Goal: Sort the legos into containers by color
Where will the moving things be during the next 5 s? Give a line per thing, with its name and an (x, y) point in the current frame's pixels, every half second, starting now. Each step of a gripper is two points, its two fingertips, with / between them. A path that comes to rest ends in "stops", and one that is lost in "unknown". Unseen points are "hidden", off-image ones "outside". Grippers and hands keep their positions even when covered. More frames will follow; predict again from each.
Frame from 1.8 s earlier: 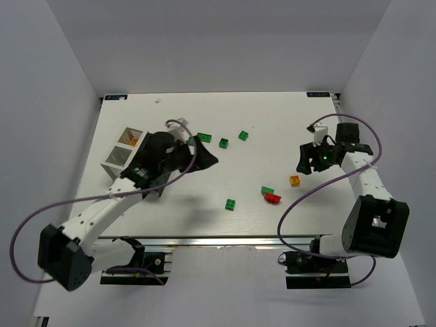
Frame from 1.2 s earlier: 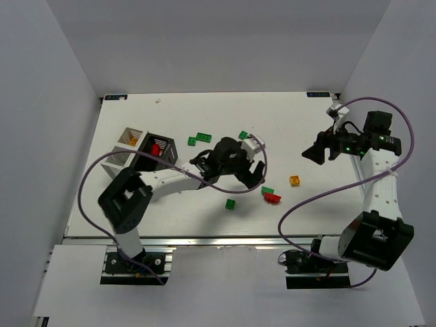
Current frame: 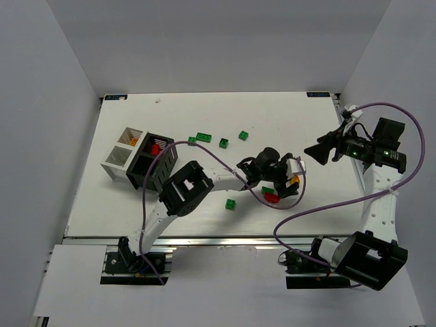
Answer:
orange square brick: (294, 181) (294, 181) (295, 181) (273, 160) hidden hidden hidden hidden hidden (127, 140) (127, 140)
robot's left gripper: (295, 173)/(298, 192) (295, 170)/(300, 188) (295, 177)/(297, 183) (278, 170)/(281, 177) (199, 128)/(206, 129) (136, 143)/(142, 139) (129, 141)/(136, 137) (126, 141)/(137, 134) (127, 141)/(141, 131) (130, 156)/(149, 147) (137, 162)/(155, 155)
robot's right gripper: (305, 149)/(317, 139) (306, 150)/(318, 140) (306, 149)/(319, 140) (307, 149)/(319, 140) (311, 147)/(312, 146) (296, 153)/(297, 152) (291, 155)/(294, 153) (287, 158)/(291, 154) (284, 161)/(288, 157) (273, 174)/(278, 166) (270, 197)/(274, 177)

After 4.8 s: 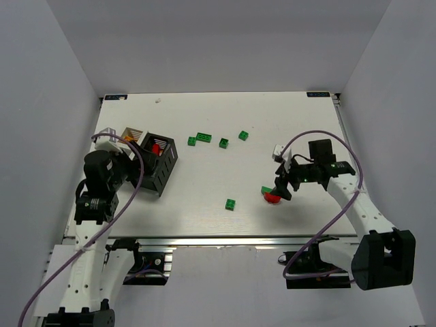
red rounded brick: (272, 198) (272, 198) (272, 198) (272, 198) (272, 198) (272, 196) (267, 194) (261, 196) (253, 201) (250, 202) (249, 202)
green rectangular brick: (268, 191) (268, 191) (268, 191) (268, 191) (268, 191) (268, 189) (263, 186) (255, 189) (246, 196) stops
robot's left gripper: (136, 161)/(155, 154) (143, 171)/(159, 164) (147, 181)/(162, 173) (149, 183)/(164, 175) (151, 183)/(165, 175) (155, 180)/(167, 171) (161, 177)/(172, 168) (196, 185)/(210, 180) (223, 187)/(237, 187) (232, 189)/(246, 191) (237, 190)/(249, 192)
robot's right gripper: (269, 193)/(275, 174) (269, 184)/(273, 169) (267, 191)/(275, 178) (272, 201)/(279, 186) (273, 203)/(279, 190) (273, 200)/(275, 195) (270, 198)/(271, 193) (263, 196)/(263, 190) (257, 205)/(255, 198) (254, 206)/(253, 199) (254, 205)/(252, 199)

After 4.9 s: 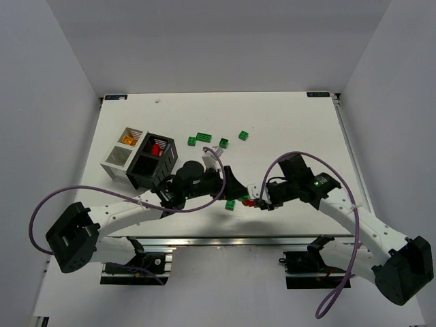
red rounded brick: (249, 202) (249, 200) (249, 200) (248, 200) (232, 177) (206, 154) (168, 137) (149, 135) (149, 136) (155, 151) (155, 151)
green rectangular brick: (243, 197) hidden hidden (223, 168) (176, 164) hidden hidden (142, 181) (142, 181) (142, 181) hidden
robot's left gripper: (237, 190)/(249, 192) (239, 190)/(249, 192) (242, 192)/(247, 193) (218, 168)/(223, 168) (171, 167)/(177, 164) (152, 177)/(159, 174) (141, 179)/(149, 174) (135, 184)/(142, 179) (135, 186)/(142, 181) (135, 186)/(143, 180) (146, 172)/(154, 168)
robot's right gripper: (254, 206)/(252, 199) (253, 203)/(251, 197) (252, 203)/(251, 196) (251, 203)/(250, 196) (236, 184)/(235, 177) (210, 160)/(210, 154) (171, 145)/(172, 139) (151, 141)/(153, 136) (150, 141)/(152, 135) (150, 143)/(154, 135) (192, 125)/(192, 125)

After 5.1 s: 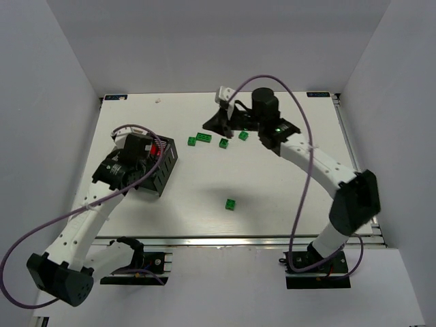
green square brick: (230, 204) (230, 204) (230, 204) (230, 204) (230, 204) (230, 204) hidden (200, 185) (153, 155) (141, 161) (144, 166)
robot's left gripper: (145, 169)/(153, 165) (142, 165)/(150, 161) (139, 164)/(151, 158) (137, 163)/(152, 155) (132, 170)/(148, 159) (128, 170)/(145, 159) (128, 171)/(145, 159) (130, 170)/(146, 160) (125, 171)/(141, 161) (119, 170)/(136, 159) (119, 171)/(135, 159)
robot's right gripper: (202, 127)/(202, 127) (237, 163)/(237, 159) (241, 169)/(243, 159) (243, 191)/(245, 179) (233, 214)/(236, 193) (232, 214)/(235, 195) (229, 209)/(231, 196) (210, 192)/(210, 184) (152, 160)/(153, 152) (141, 164)/(142, 157) (141, 168)/(144, 154)

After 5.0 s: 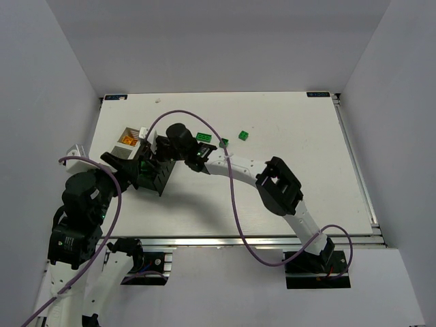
robot's left gripper: (119, 171)/(135, 159) (132, 164)/(143, 157) (160, 152)/(169, 147) (188, 145)/(201, 142) (192, 137)/(205, 137) (189, 132)/(201, 134) (187, 134)/(198, 136) (186, 137)/(196, 139) (188, 138)/(194, 140) (192, 127)/(199, 128) (167, 138)/(175, 137)
robot's right gripper: (141, 168)/(144, 155) (151, 163)/(156, 142) (224, 130)/(226, 124) (248, 151)/(256, 138) (259, 156)/(263, 149) (259, 160)/(263, 153) (260, 160)/(265, 153) (260, 160)/(265, 153) (260, 159)/(266, 152) (263, 157)/(265, 155) (265, 158)/(266, 157)

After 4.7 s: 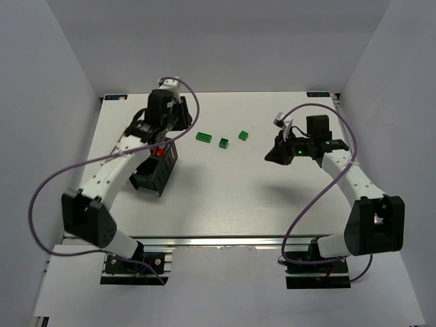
green square brick: (243, 136) (243, 136) (243, 136) (243, 136) (243, 136) hidden hidden hidden (223, 131) (191, 145) (150, 163)
robot's left gripper: (182, 119)/(190, 118) (149, 152)/(157, 150) (142, 155)/(149, 153) (136, 159)/(148, 156) (133, 156)/(151, 149) (134, 161)/(152, 152) (135, 162)/(153, 154) (135, 162)/(153, 154) (135, 158)/(153, 149) (132, 152)/(149, 143) (126, 156)/(142, 146)
robot's right gripper: (265, 158)/(266, 156) (264, 160)/(265, 158) (262, 160)/(264, 157) (255, 156)/(257, 152) (245, 147)/(255, 137) (241, 140)/(253, 130) (241, 138)/(250, 129) (243, 138)/(247, 133) (236, 130)/(239, 123) (179, 165)/(180, 157) (149, 167)/(150, 160)

